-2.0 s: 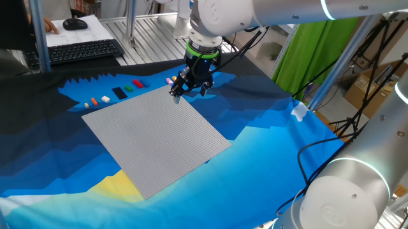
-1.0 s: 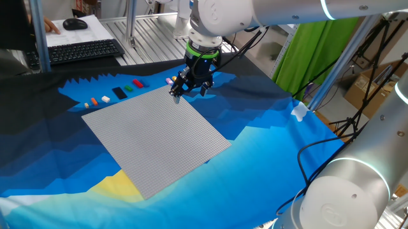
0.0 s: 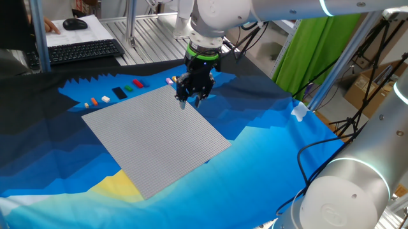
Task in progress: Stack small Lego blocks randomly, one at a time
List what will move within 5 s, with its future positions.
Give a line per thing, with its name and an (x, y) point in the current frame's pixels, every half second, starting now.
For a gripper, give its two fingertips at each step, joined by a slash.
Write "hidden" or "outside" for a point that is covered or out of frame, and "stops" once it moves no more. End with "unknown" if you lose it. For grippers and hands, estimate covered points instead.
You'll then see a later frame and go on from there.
gripper: (181, 107)/(198, 104) (187, 111)/(191, 110) (187, 108)/(187, 108) (175, 93)/(175, 93) (169, 85)/(169, 85) (167, 79)/(167, 79) (168, 80)/(168, 80) (167, 80)/(167, 80) (167, 80)/(168, 80) (159, 76)/(167, 74) (149, 68)/(157, 65)

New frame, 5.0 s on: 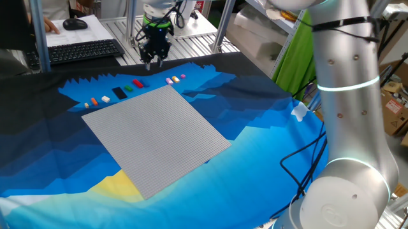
blue Lego brick: (144, 82) (144, 82) (144, 82) (144, 82) (144, 82) (144, 82) (144, 82) (144, 82) (146, 83) (149, 84) (152, 87)
gripper: (149, 68)/(158, 65) (144, 67)/(153, 64) (144, 75)/(153, 72) (143, 78)/(151, 75) (144, 78)/(152, 76) (143, 78)/(152, 75) (143, 79)/(151, 76) (143, 82)/(151, 79) (144, 82)/(148, 81) (145, 81)/(148, 80) (151, 87)/(153, 86)

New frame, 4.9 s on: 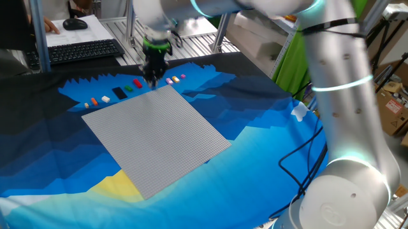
blue Lego brick: (152, 86) (153, 91) (154, 96) stops
gripper: (151, 87)/(154, 86) (153, 95)/(155, 94) (156, 98)/(159, 97) stops

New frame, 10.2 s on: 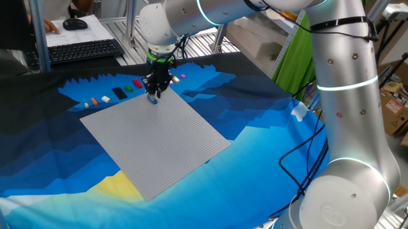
gripper: (152, 99)/(159, 96) (154, 97)/(154, 97) (153, 98)/(153, 98) (153, 98)/(153, 98) (154, 98)/(154, 98) (153, 98)/(153, 98) (150, 91)/(152, 91) (141, 85)/(150, 83) (137, 84)/(146, 82) (136, 85)/(145, 83) (137, 85)/(141, 84)

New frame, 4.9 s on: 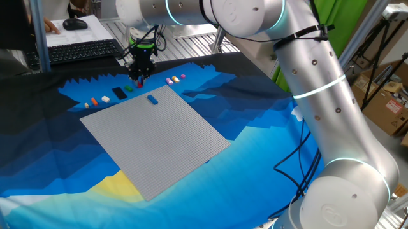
red Lego brick: (138, 84) (139, 85) (144, 85) (154, 91) (156, 95) (157, 95) (158, 97) stops
gripper: (136, 85)/(142, 83) (138, 84)/(141, 84) (142, 85)/(145, 85) (155, 90)/(157, 89) (157, 96)/(159, 95) stops

